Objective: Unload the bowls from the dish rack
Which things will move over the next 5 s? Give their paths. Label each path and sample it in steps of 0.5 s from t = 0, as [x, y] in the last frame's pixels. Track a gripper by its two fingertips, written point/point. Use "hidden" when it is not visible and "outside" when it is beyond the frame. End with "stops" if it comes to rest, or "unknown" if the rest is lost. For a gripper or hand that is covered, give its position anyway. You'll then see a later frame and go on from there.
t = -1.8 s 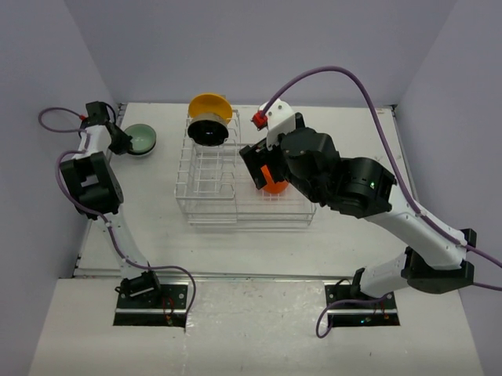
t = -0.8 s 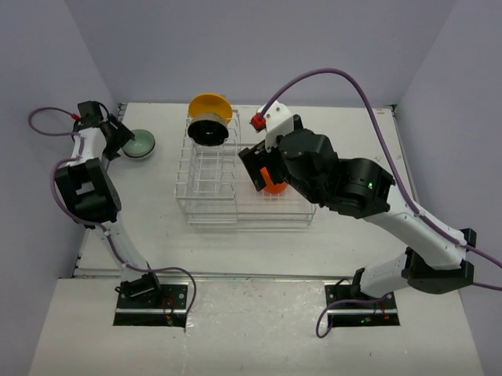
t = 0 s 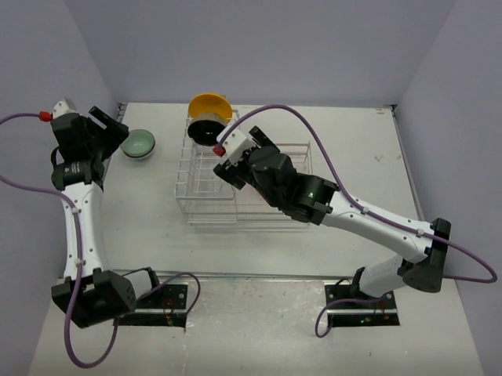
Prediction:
robot's left gripper: [109, 143]/[125, 127] [116, 160]/[133, 146] [120, 162]/[136, 148] [120, 161]/[137, 148] [121, 160]/[137, 147] [121, 160]/[137, 146] [122, 162]/[139, 148] [122, 163]/[139, 150] [123, 166]/[140, 153] [125, 168]/[141, 155] [126, 169]/[142, 156]
robot's right gripper: [231, 162]/[252, 139] [214, 136]/[234, 114] [208, 134]/[225, 112] [207, 127]/[223, 105] [208, 125]/[221, 108] [207, 124]/[217, 112] [208, 123]/[215, 114] [208, 120]/[213, 113] [211, 117]/[214, 114] [216, 115]/[217, 114] [217, 116]/[218, 115]

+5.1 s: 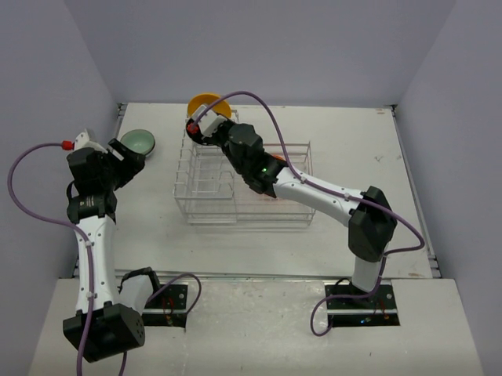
black and beige bowl: [206, 129] [206, 130] [206, 130] [205, 129] [204, 127] [201, 122] [201, 120] [204, 122] [207, 118] [201, 109] [213, 127]
robot's left gripper: [126, 169]/[143, 156] [129, 173]/[145, 160] [132, 177]/[147, 164] [134, 181]/[150, 168] [137, 182]/[152, 170] [139, 181]/[154, 170] [141, 180]/[156, 169] [142, 180]/[157, 169] [141, 177]/[157, 166] [137, 138]/[155, 133] [152, 126]/[169, 124]
robot's right gripper: [217, 116]/[218, 115] [218, 118]/[219, 117] [217, 119]/[219, 118] [216, 118]/[217, 117] [214, 115]/[215, 115] [212, 113]/[213, 113] [212, 113]/[213, 112] [214, 114]/[215, 114] [219, 109]/[220, 108] [215, 90]/[216, 89] [230, 106]/[231, 105]

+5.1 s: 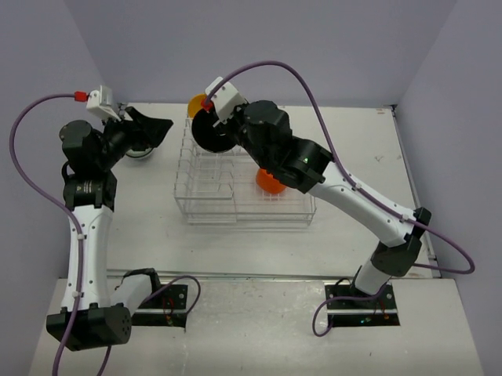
black and beige bowl: [215, 130] [208, 135] [199, 133] [196, 129] [195, 133] [192, 130] [185, 120] [161, 106] [144, 104] [141, 117] [139, 131]
robot's left gripper: [154, 122]/[170, 121] [163, 122]/[179, 123] [173, 132]/[186, 133] [180, 132]/[191, 132] [188, 132]/[189, 132] [189, 131]/[189, 131] [180, 120]/[180, 120] [148, 109]/[149, 109] [135, 107]/[136, 106] [128, 129]/[129, 128] [129, 140]/[130, 139]
robot's right gripper: [230, 109]/[231, 108] [221, 115]/[222, 114] [212, 114]/[213, 113] [209, 111]/[210, 110] [204, 113]/[205, 111] [201, 113]/[204, 110] [189, 119]/[218, 92] [251, 98]/[294, 78] [252, 141]/[286, 118] [278, 134]/[316, 112] [276, 136]/[313, 115]

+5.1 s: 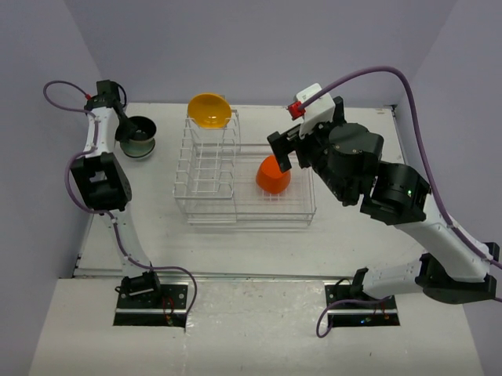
robot's left gripper: [129, 140]/[129, 140] [128, 148]/[128, 147] [126, 149]/[133, 143] [122, 145]/[135, 135] [119, 141]/[132, 129] [133, 129]/[150, 117] [126, 143]/[146, 132] [134, 148]/[153, 138] stops
robot's right gripper: [275, 137]/[313, 115] [275, 137]/[312, 116] [274, 139]/[310, 117] [273, 140]/[309, 118] [269, 140]/[305, 117] [240, 143]/[266, 118] [234, 111]/[252, 92] [220, 99]/[236, 80] [215, 113]/[228, 94] [212, 117]/[225, 99] [214, 107]/[224, 94]

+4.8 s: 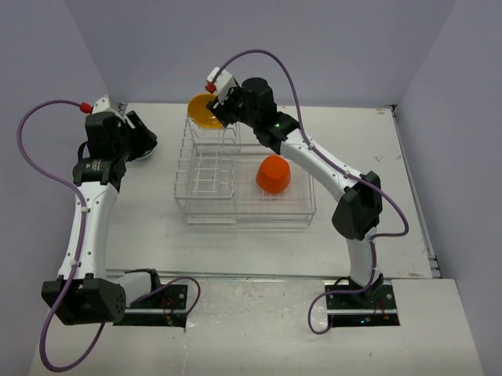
yellow bowl: [209, 110] [209, 111] [209, 110] [209, 109] [209, 111] [209, 111] [197, 105] [195, 103] [196, 87] [203, 119] [196, 124]
robot's left gripper: [135, 146]/[154, 135] [135, 145]/[153, 135] [135, 145]/[153, 135] [137, 148]/[156, 138] [142, 157]/[160, 147] [144, 162]/[162, 153] [146, 166]/[163, 157] [142, 161]/[161, 151] [138, 122]/[162, 119] [159, 120]/[178, 125] [167, 119]/[183, 123]
robot's right gripper: [212, 109]/[223, 95] [214, 104]/[223, 92] [218, 98]/[219, 97] [218, 97]/[219, 97] [220, 100]/[220, 99] [219, 100]/[220, 99] [211, 94]/[211, 93] [209, 92]/[209, 91] [213, 69]/[214, 68] [215, 107]/[216, 106] [209, 109]/[209, 109]

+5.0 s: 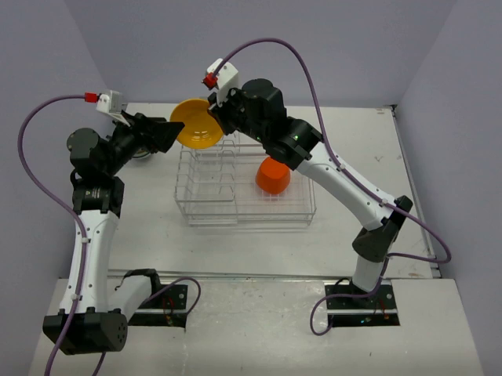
yellow bowl: [197, 124] [192, 121] [187, 113] [181, 105] [155, 100] [138, 102] [136, 140] [132, 164] [130, 176] stops
robot's left gripper: [165, 118]/[182, 123] [184, 119]/[190, 120] [186, 117]/[187, 117] [176, 108]/[177, 108] [141, 95]/[142, 94] [135, 113]/[136, 112] [135, 156]/[135, 155] [130, 180]/[130, 178] [130, 191]/[131, 189] [131, 192]/[131, 190] [130, 197]/[133, 186]
robot's right gripper: [209, 109]/[210, 109] [205, 107]/[206, 106] [204, 105]/[205, 104] [200, 111]/[220, 95] [238, 105]/[264, 90] [251, 113]/[276, 98] [267, 111]/[293, 96] [267, 117]/[292, 102] [270, 120]/[295, 105] stops

